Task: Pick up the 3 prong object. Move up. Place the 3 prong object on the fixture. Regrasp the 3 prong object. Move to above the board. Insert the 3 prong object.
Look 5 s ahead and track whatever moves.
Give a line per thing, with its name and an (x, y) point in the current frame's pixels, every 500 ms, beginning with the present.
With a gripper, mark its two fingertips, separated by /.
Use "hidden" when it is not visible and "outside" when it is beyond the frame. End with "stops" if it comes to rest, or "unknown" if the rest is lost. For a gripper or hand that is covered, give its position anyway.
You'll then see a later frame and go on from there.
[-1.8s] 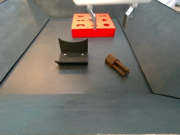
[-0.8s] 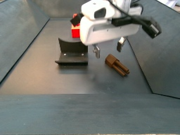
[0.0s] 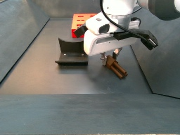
brown three-prong peg: (116, 67) (114, 66) (115, 66) (116, 62) (117, 51) (120, 38) (117, 24) (105, 16) (91, 13) (81, 12) (74, 15)
gripper: (103, 64)/(113, 60) (104, 63)/(111, 60) (105, 62)/(113, 60) (104, 61)/(112, 58) (105, 50)/(113, 48) (106, 37)/(115, 35) (108, 22)/(118, 20) (95, 14)/(105, 14) (84, 11)/(94, 12) (78, 10)/(87, 11) (68, 11)/(78, 12)

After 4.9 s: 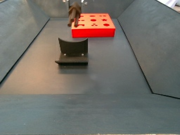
brown three-prong peg: (74, 14) (74, 22) (74, 31) (74, 40) (74, 47) stops
gripper: (69, 11)/(80, 12) (66, 13)/(77, 13) (67, 12)/(78, 12) (68, 29)/(78, 29) (68, 40)/(77, 40) (64, 41)/(81, 40) (60, 30)/(81, 30) (57, 15)/(81, 15) (59, 3)/(82, 2) (59, 5)/(82, 3) (59, 6)/(82, 3)

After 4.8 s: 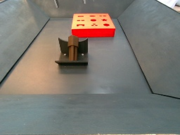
brown three-prong peg: (73, 48) (73, 48) (73, 48) (73, 48) (73, 48) (73, 48) (73, 48) (73, 48) (73, 46) (71, 32) (68, 12)
gripper: (59, 6)/(82, 3) (59, 6)/(83, 4) (59, 5)/(84, 3) (59, 3)/(84, 2) (60, 11)/(85, 9) (63, 29)/(85, 28) (64, 43)/(85, 41) (64, 45)/(84, 44) (69, 44)/(78, 43) (66, 29)/(77, 29) (63, 7)/(76, 8)

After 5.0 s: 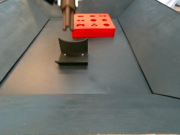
brown three-prong peg: (68, 12) (66, 1) hidden hidden hidden hidden hidden hidden hidden hidden (96, 4)
gripper: (63, 7)/(76, 8) outside outside outside outside outside outside outside outside outside outside

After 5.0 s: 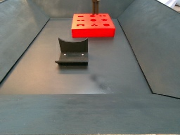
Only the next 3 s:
brown three-prong peg: (96, 4) (96, 7) (95, 12) (95, 14) (94, 16) (94, 18) (93, 19)
gripper: outside (92, 2)/(97, 3) (92, 8)/(97, 9) (92, 9)/(96, 11) (92, 11)/(97, 12) (92, 11)/(96, 13) (90, 16)/(94, 17)

